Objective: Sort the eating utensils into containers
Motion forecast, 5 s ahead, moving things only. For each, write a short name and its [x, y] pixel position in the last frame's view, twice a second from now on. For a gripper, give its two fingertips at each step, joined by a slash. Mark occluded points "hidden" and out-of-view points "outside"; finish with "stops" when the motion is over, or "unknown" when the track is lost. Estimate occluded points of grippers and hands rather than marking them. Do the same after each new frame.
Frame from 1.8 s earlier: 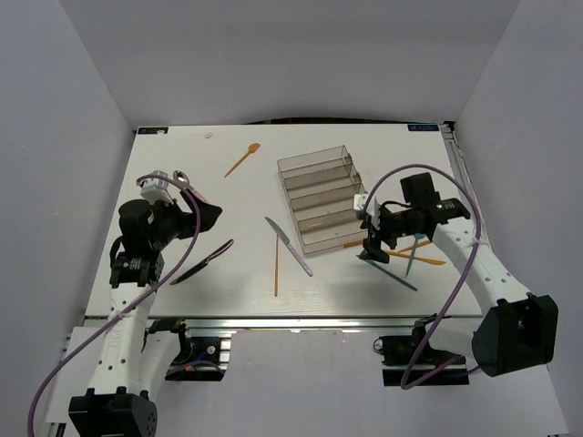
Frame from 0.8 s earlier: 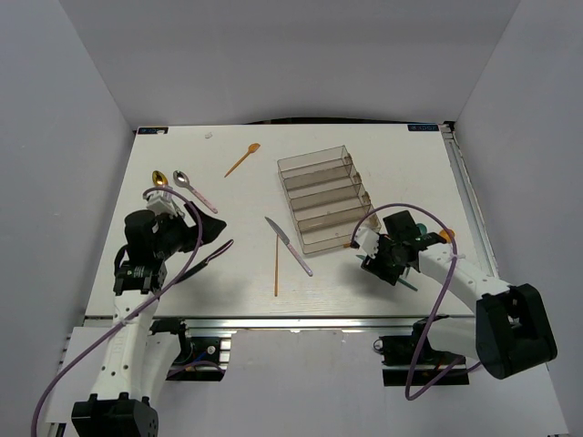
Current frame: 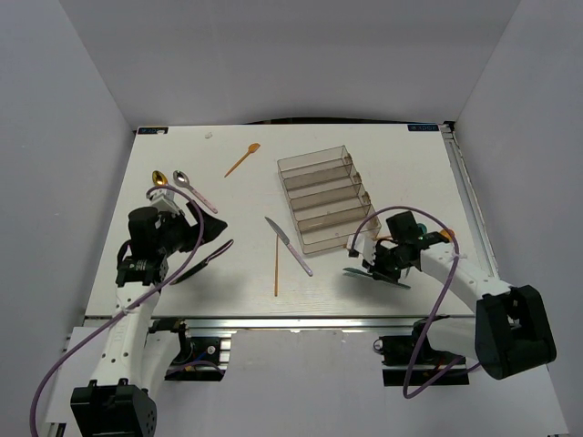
teal plastic knife: [376, 277] [358, 232] [342, 220] [335, 225] stops
pink-handled steel knife: [289, 246] [289, 246] [289, 246] [289, 246] [289, 246] [289, 246] [290, 246] [287, 248] [280, 247] [283, 210] [335, 187]
robot's left gripper: [205, 232]/[225, 223] [217, 247]/[234, 233] [240, 258]/[256, 245] [267, 251]/[280, 239] [285, 256]/[293, 249] [286, 261]/[297, 253] [288, 256]/[298, 248] [289, 257]/[298, 250] [283, 258]/[285, 257] [281, 219]/[283, 219] [330, 197]/[331, 199]
robot's right gripper: [375, 276]/[375, 276] [353, 219]/[353, 219] [338, 219]/[338, 218] [339, 219]/[336, 201] [347, 202]/[351, 183] [352, 212]/[357, 194] [352, 218]/[357, 200] [353, 219]/[357, 201] [353, 219]/[358, 201] [356, 216]/[362, 198] [365, 207]/[371, 189]

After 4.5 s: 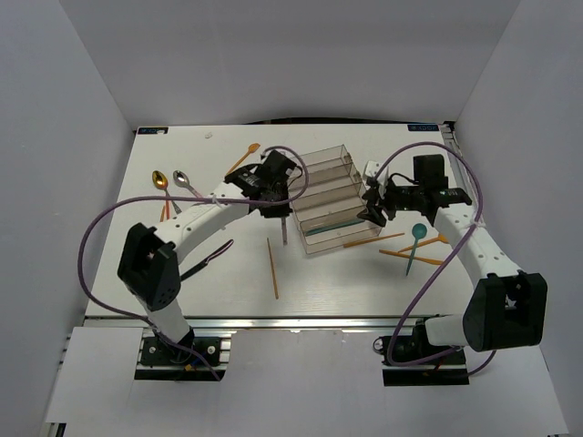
pink-handled steel knife: [283, 208] [338, 186] [341, 212] [343, 227] [343, 232] stops
robot's left gripper: [283, 215]/[285, 215] [331, 198]/[332, 200] [328, 221]/[330, 225] [316, 204]/[325, 214] [213, 187]/[227, 181] [211, 206]/[225, 198] [212, 212]/[226, 205] [210, 223]/[224, 216] [217, 245]/[233, 241] [210, 244]/[226, 251] [211, 251]/[221, 258]
robot's right gripper: [357, 214]/[363, 197] [365, 206]/[371, 188] [369, 207]/[375, 189] [369, 207]/[376, 189] [368, 213]/[375, 196] [372, 221]/[378, 205] [377, 214]/[381, 199] [374, 231]/[376, 215] [372, 235]/[374, 219] [371, 232]/[373, 216] [370, 231]/[372, 215]

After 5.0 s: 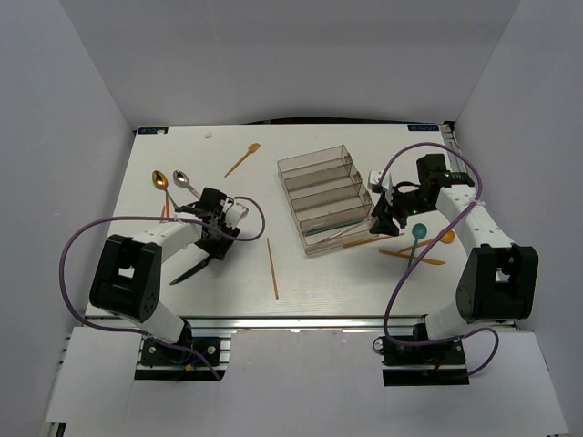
black metal knife: [202, 262] [212, 257] [227, 248] [265, 221] [304, 200] [329, 203] [331, 217] [338, 229] stops
robot's left gripper: [211, 251]/[221, 258] [219, 254]/[221, 255] [230, 235]/[234, 236] [253, 209]/[257, 209] [325, 175]/[328, 176] [338, 187]/[340, 189] [339, 198]/[344, 203] [323, 185]/[330, 190] [224, 171]/[230, 170] [201, 190]/[205, 188] [209, 208]/[214, 206]
robot's right gripper: [370, 231]/[372, 215] [370, 228]/[373, 212] [370, 230]/[373, 214] [370, 229]/[373, 213] [380, 224]/[385, 207] [382, 225]/[387, 209] [381, 224]/[386, 208] [380, 225]/[385, 209] [375, 224]/[380, 208] [376, 226]/[381, 212] [404, 242]/[408, 227]

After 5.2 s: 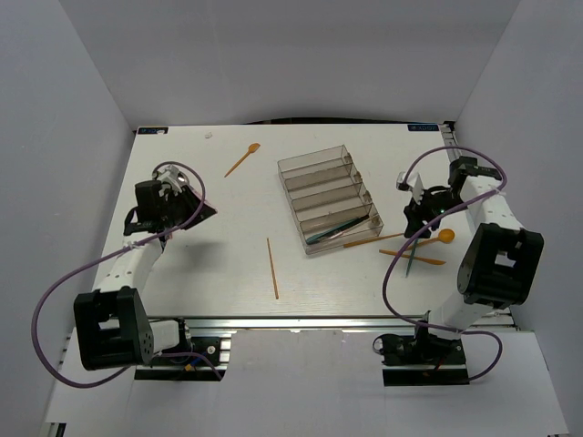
orange plastic knife: [413, 258] [413, 258] [413, 258] [413, 258] [401, 262] [370, 242] [341, 215] [339, 215] [338, 221] [336, 234] [336, 233]
robot's left gripper: [210, 213]/[214, 210] [208, 212]/[213, 209] [207, 214]/[213, 211] [207, 215]/[213, 211] [205, 212]/[211, 208] [203, 211]/[210, 208] [200, 206]/[207, 203] [197, 204]/[205, 200] [200, 206]/[208, 201] [248, 235]/[256, 231] [264, 266]/[279, 261]
robot's right gripper: [404, 236]/[409, 223] [398, 259]/[401, 245] [391, 256]/[395, 238] [388, 254]/[390, 245] [377, 254]/[377, 253] [347, 240]/[346, 239] [318, 212]/[318, 211] [312, 212]/[312, 211] [317, 222]/[316, 221] [322, 223]/[320, 207] [348, 207]/[352, 191]

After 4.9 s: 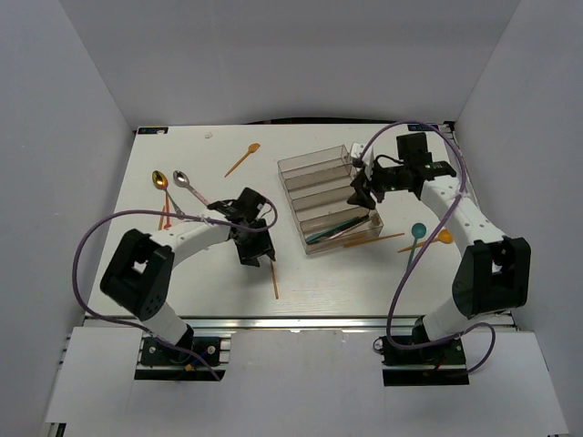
orange chopstick: [272, 268] [272, 268] [274, 255] [299, 214] [327, 192] [332, 211] [334, 219] stops
orange chopstick: [373, 239] [373, 239] [373, 239] [373, 239] [373, 239] [373, 239] [373, 239] [373, 239] [373, 241] [365, 241] [340, 219]
robot's left gripper: [260, 264]/[274, 259] [266, 273]/[279, 270] [269, 272]/[269, 272] [299, 214]/[299, 214] [326, 194]/[326, 194] [323, 184]/[329, 194] [263, 194]/[277, 203] [229, 213]/[251, 215] [231, 216]/[253, 218] [229, 214]/[252, 216] [222, 211]/[246, 209]
robot's right gripper: [346, 201]/[350, 185] [355, 210]/[360, 195] [362, 206]/[368, 191] [370, 213]/[374, 195] [374, 220]/[377, 199] [391, 242]/[389, 220] [396, 247]/[391, 227] [392, 239]/[390, 234] [391, 240]/[391, 240] [389, 241]/[389, 241] [349, 205]/[349, 205]

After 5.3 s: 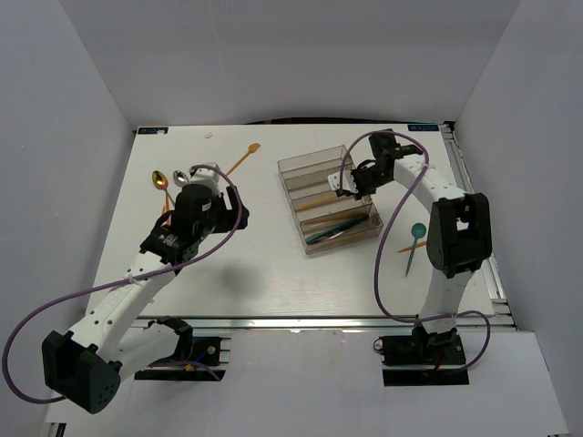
pink-handled steel spoon: [194, 191] hidden [194, 191] [194, 191] [200, 190] [244, 172] [313, 160] [320, 177] [325, 196] stops
robot's left gripper: [221, 213]/[246, 211] [205, 210]/[229, 201] [193, 208]/[211, 193] [194, 198]/[205, 189] [197, 199]/[199, 198] [247, 170]/[248, 170] [318, 164]/[319, 165] [310, 177]/[314, 181] [300, 165]/[310, 172] [173, 192]/[184, 184] [172, 204]/[180, 197]
robot's right gripper: [346, 193]/[346, 193] [345, 199]/[342, 187] [342, 180]/[349, 154] [359, 167]/[376, 148] [360, 165]/[377, 146] [372, 144]/[378, 134] [369, 173]/[374, 162] [374, 177]/[379, 167] [373, 182]/[379, 169] [369, 197]/[376, 184] [365, 200]/[371, 187]

